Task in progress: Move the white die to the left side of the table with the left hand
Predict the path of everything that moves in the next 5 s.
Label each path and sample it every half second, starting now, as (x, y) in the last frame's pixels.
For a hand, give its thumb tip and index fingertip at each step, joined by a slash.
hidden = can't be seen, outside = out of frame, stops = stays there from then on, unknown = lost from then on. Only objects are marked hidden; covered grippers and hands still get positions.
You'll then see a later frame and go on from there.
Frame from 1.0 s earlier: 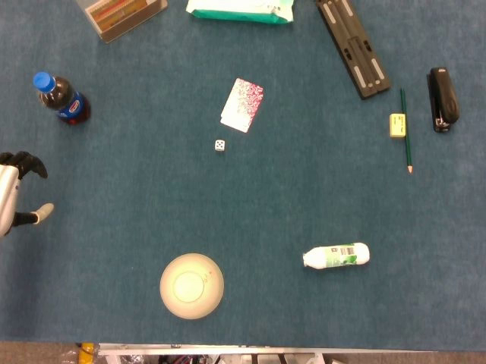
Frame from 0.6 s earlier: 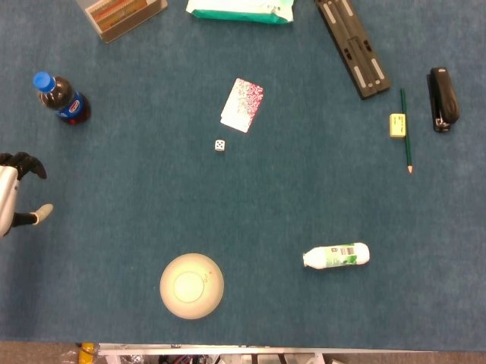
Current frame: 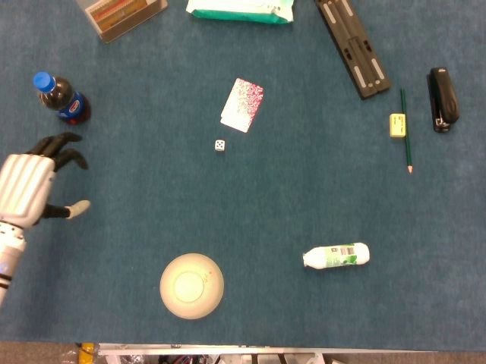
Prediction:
left robot hand: (88, 203)/(86, 167) (143, 195)/(148, 159) (188, 178)/(200, 144) (204, 167)/(218, 136) (206, 165)/(221, 138) (212, 159)/(226, 132) (213, 159)/(224, 132) (222, 158)/(230, 132) (221, 158)/(226, 135) (220, 157)/(225, 136) (222, 148)/(225, 135)

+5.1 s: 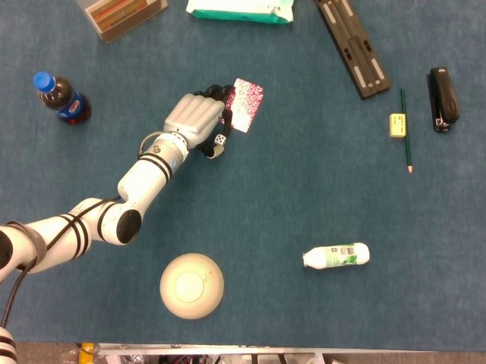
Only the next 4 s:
white die: (220, 140) (218, 138) (198, 125) (127, 130) (136, 136) (156, 147) (116, 196) stops
left robot hand: (222, 147)/(226, 135) (220, 146)/(223, 133) (200, 133)/(202, 119) (131, 138)/(129, 123) (135, 146)/(132, 126) (123, 161)/(116, 119) (103, 159)/(102, 127) (43, 164)/(40, 136) outside

